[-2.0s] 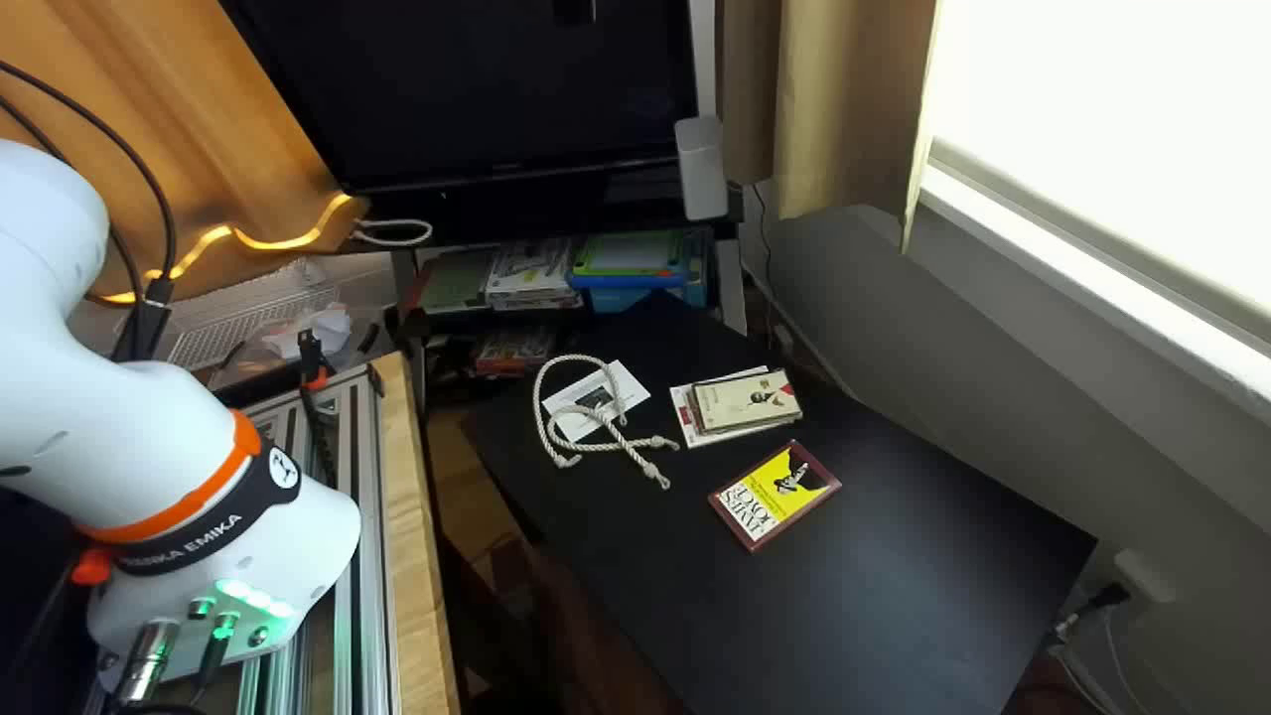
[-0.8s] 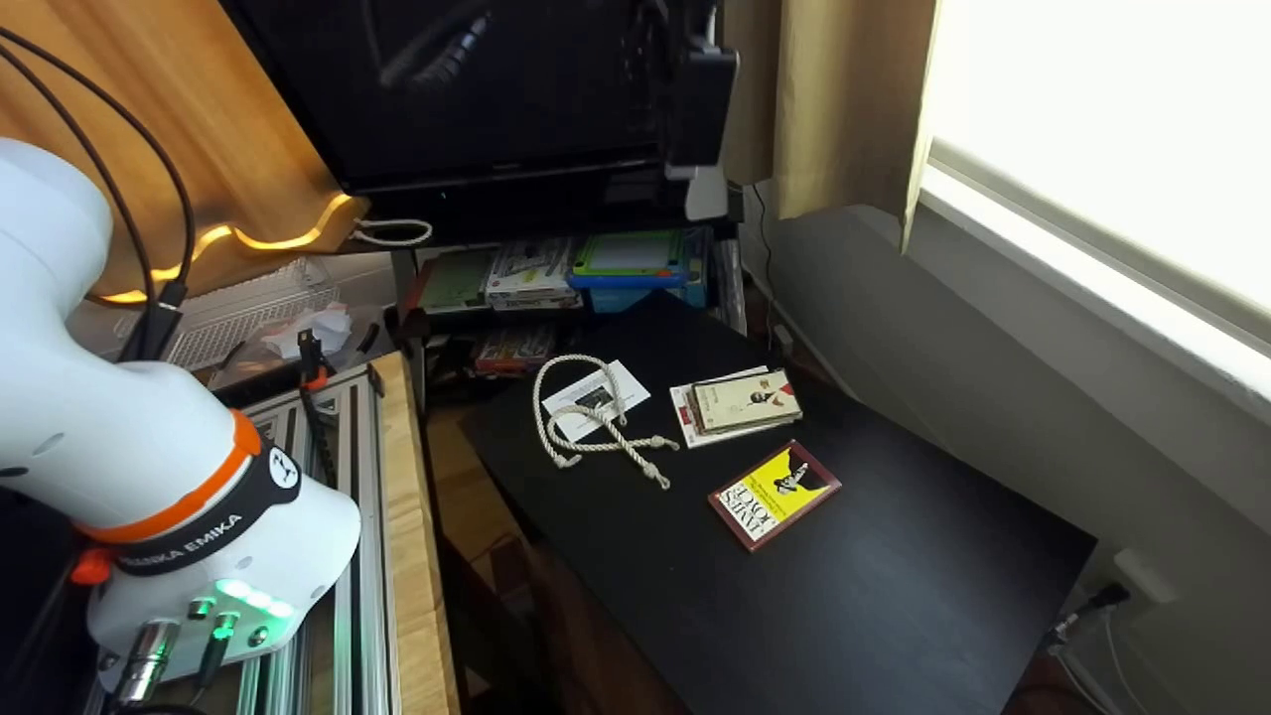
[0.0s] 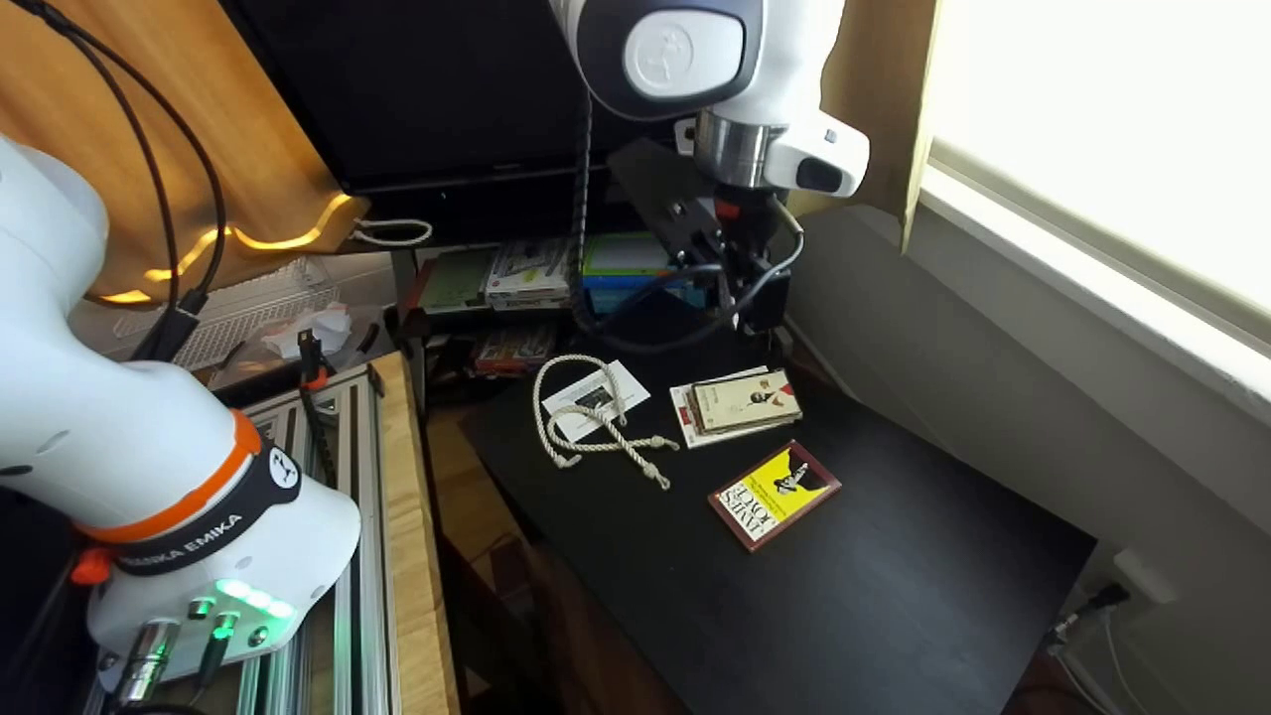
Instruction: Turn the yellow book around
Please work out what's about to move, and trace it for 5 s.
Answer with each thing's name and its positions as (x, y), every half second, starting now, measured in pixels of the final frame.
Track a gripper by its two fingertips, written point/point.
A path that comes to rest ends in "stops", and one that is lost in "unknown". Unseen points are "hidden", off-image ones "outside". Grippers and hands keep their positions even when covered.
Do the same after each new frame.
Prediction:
gripper: (745, 343)/(705, 292) (749, 360)/(710, 310) (748, 382)/(711, 331) (763, 439)/(727, 391) (782, 468)/(748, 422) (789, 474)/(755, 429) (802, 477)/(768, 431) (807, 487)/(774, 441) (791, 490)/(770, 461) (775, 484)/(773, 482) (777, 486)/(777, 486)

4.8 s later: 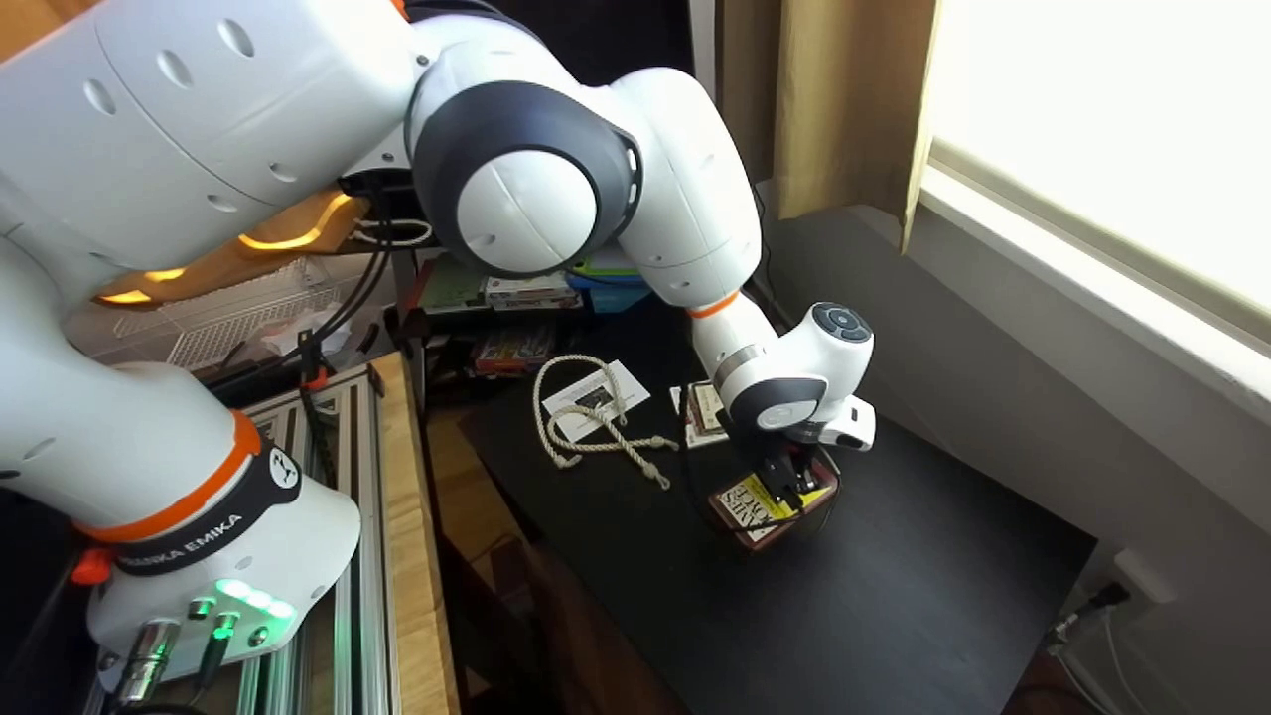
yellow book: (775, 495) (782, 495) (790, 496) (798, 500) (806, 505) (807, 506) (807, 508) (796, 519) (778, 531) (769, 536) (769, 536)
gripper: (775, 487)/(774, 486) (781, 485)/(781, 485) (797, 488)/(797, 487) (808, 495)/(808, 495) (807, 495)/(808, 494) (810, 495)/(810, 495) (811, 500)/(812, 500) (802, 510)/(803, 510) (786, 524)/(786, 523) (775, 530)/(775, 530) (776, 521)/(776, 521)

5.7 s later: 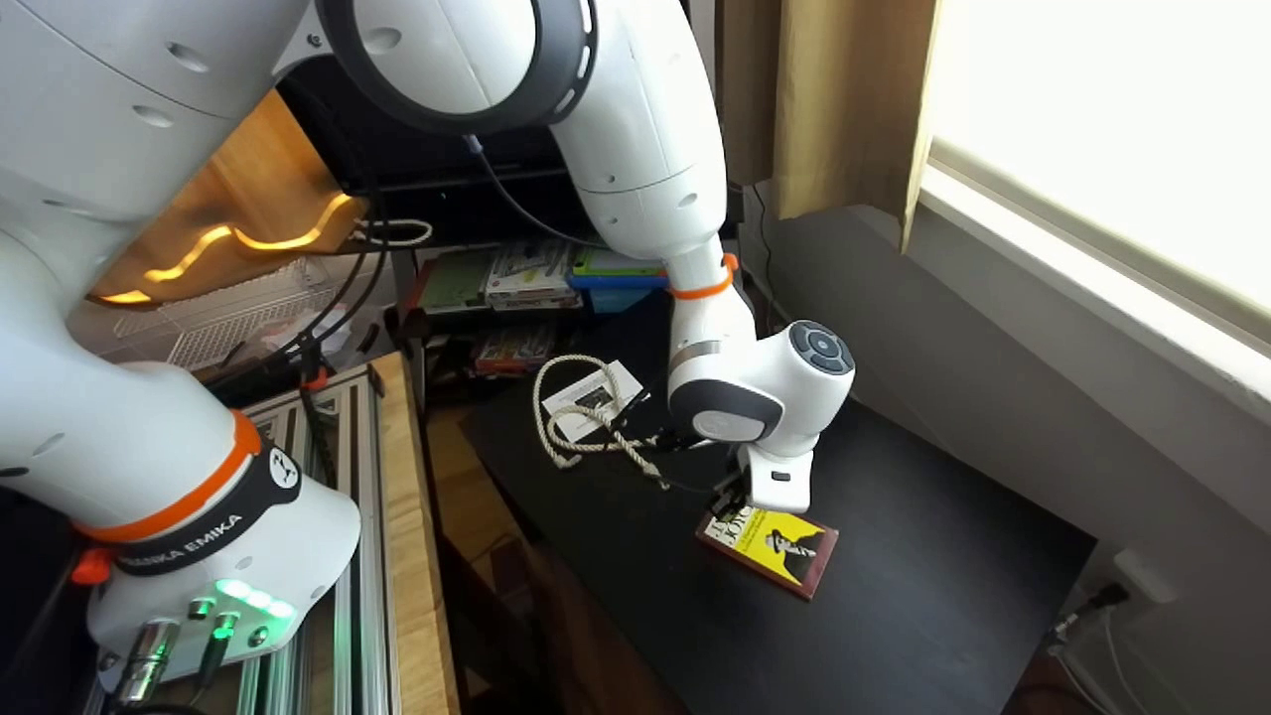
yellow book: (769, 536) (769, 536) (769, 536) (783, 534) (801, 529) (822, 520) stops
gripper: (729, 517)/(729, 516) (713, 544)/(714, 543) (713, 554)/(713, 553) (718, 544)/(718, 543) (743, 513)/(743, 513) (773, 497)/(774, 497) (782, 485)/(783, 485) (801, 521)/(802, 521) (816, 538)/(816, 537) (821, 551)/(821, 550) (807, 547)/(807, 546)

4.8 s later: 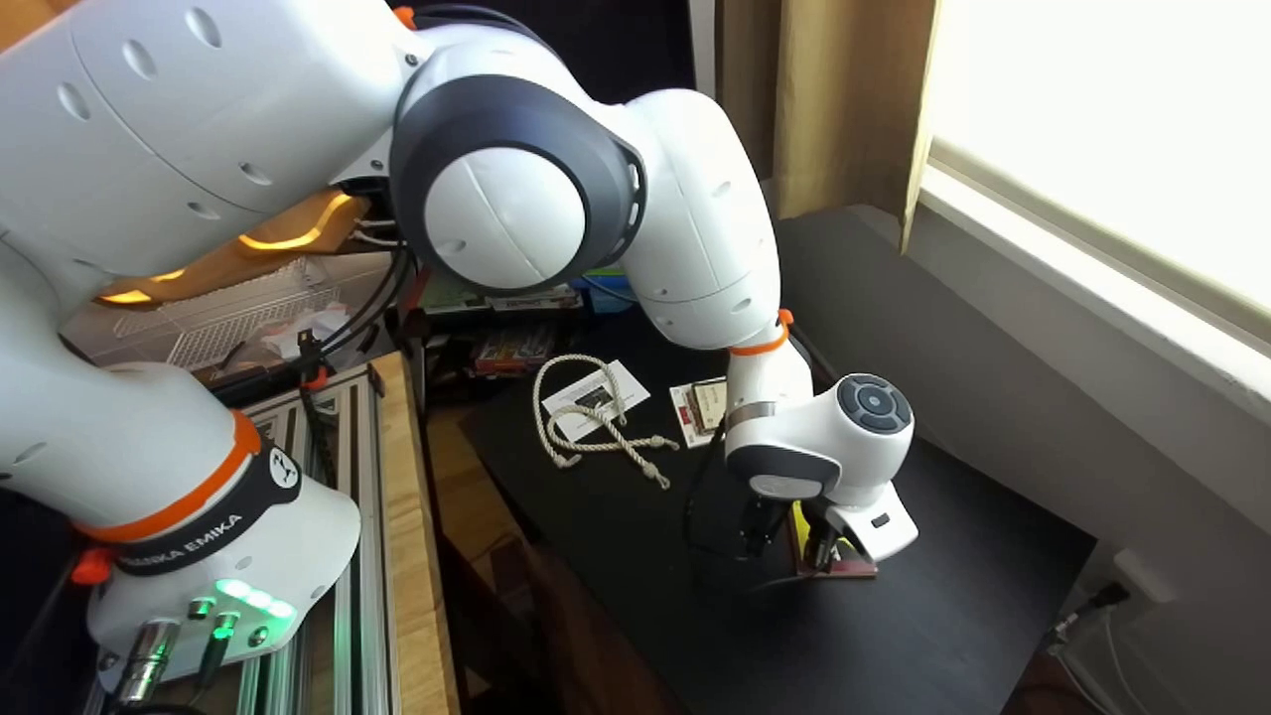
yellow book: (828, 516) (812, 513) (803, 510) (798, 505) (793, 501) stops
gripper: (816, 550)/(816, 550) (791, 539)/(791, 538) (777, 528)/(777, 527) (766, 519)/(766, 518) (760, 513)/(761, 512) (763, 497)/(763, 496) (788, 476)/(788, 475) (807, 451)/(804, 445) (776, 478)/(773, 443) (767, 491)/(767, 443) (773, 473)/(762, 427)

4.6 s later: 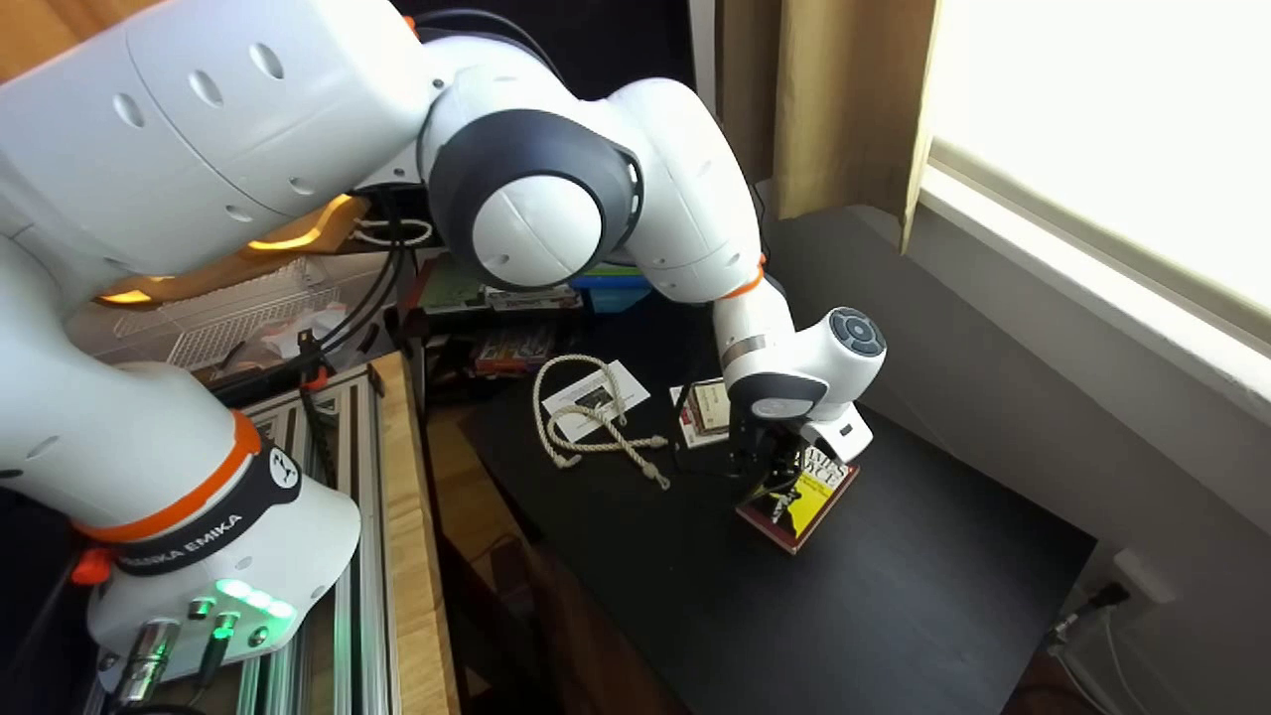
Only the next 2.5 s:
gripper: (771, 486)/(770, 438) (776, 476)/(764, 430) (809, 481)/(782, 439) (814, 468)/(777, 429) (815, 451)/(774, 413) (814, 445)/(773, 407)

